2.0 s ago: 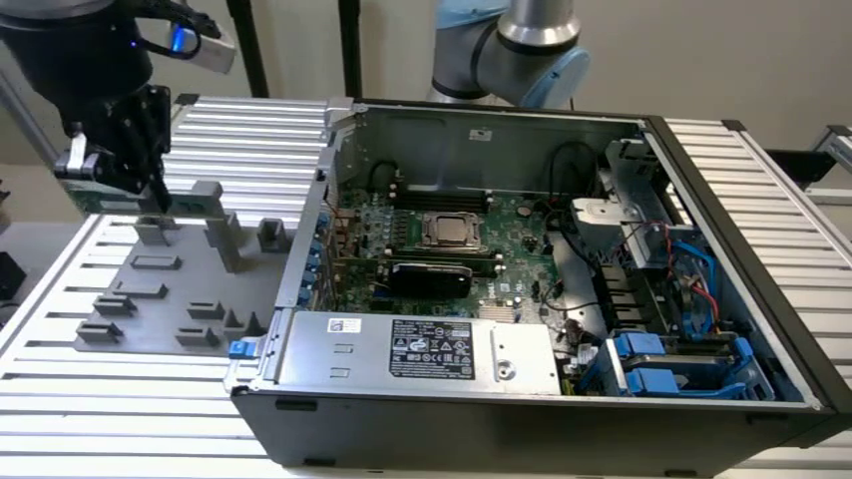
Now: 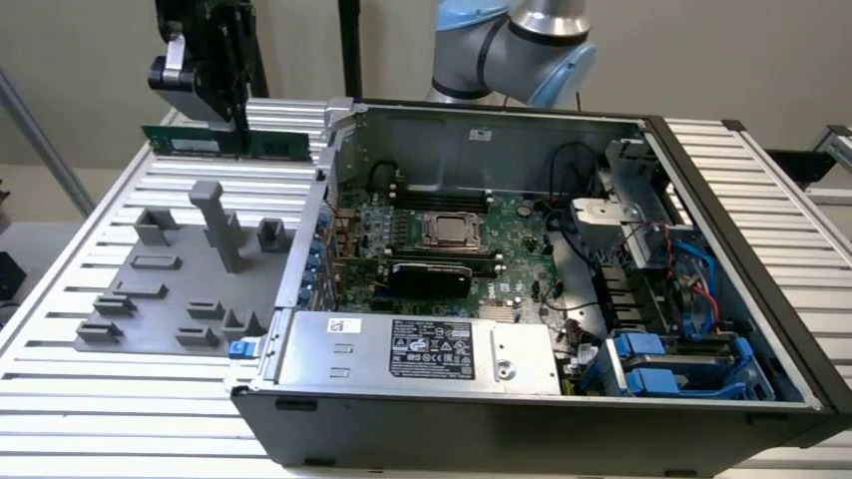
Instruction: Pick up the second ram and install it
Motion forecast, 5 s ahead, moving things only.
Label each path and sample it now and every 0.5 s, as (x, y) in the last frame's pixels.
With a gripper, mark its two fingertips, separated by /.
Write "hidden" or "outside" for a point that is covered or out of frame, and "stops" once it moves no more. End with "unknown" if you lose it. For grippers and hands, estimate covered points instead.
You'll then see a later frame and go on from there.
green RAM module: (228, 144) (256, 144) (284, 145) (313, 145) (339, 148) (366, 151) (393, 154) (417, 157) (427, 156) (433, 156) (437, 155)
black robot gripper: (232, 146)/(240, 141) (260, 147)/(267, 141) (289, 147)/(294, 142) (318, 148)/(321, 142) (345, 151)/(348, 146) (373, 154)/(375, 149) (400, 157)/(402, 152) (425, 160)/(427, 154) (435, 159)/(435, 154) (441, 158)/(442, 153) (445, 157)/(446, 152)

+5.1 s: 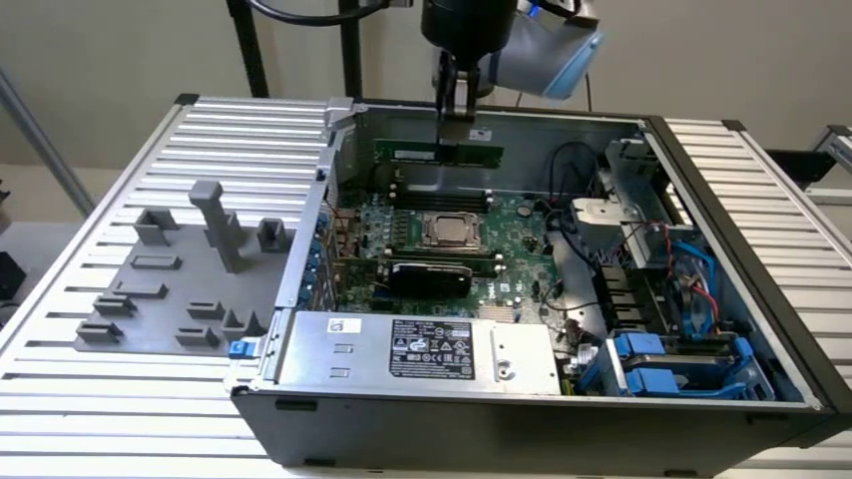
green RAM module: (438, 154) (443, 155) (450, 158) (452, 160) (454, 162) (456, 164) (458, 166) (456, 171) (453, 176) (451, 182) (450, 192)
black robot gripper: (446, 157)/(447, 152) (451, 158)/(452, 152) (457, 161)/(457, 156) (458, 163)/(458, 158) (460, 165)/(460, 159) (462, 167)/(462, 161) (464, 169)/(464, 163) (462, 173)/(462, 168) (460, 179)/(460, 173) (458, 185)/(458, 180) (457, 193)/(457, 188)

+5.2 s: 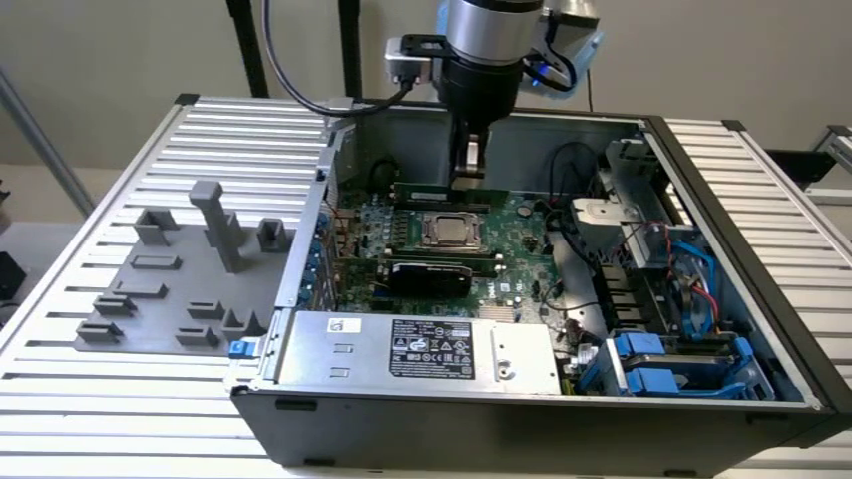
green RAM module: (450, 196) (449, 202) (448, 209) (448, 216) (447, 221) (447, 227) (446, 232) (446, 236) (445, 239) stops
black robot gripper: (457, 197)/(457, 192) (456, 204)/(456, 199) (455, 212)/(455, 206) (454, 218)/(454, 213) (454, 224)/(454, 219) (453, 229)/(453, 224) (453, 235)/(453, 229) (452, 238)/(452, 233) (452, 241)/(452, 236) stops

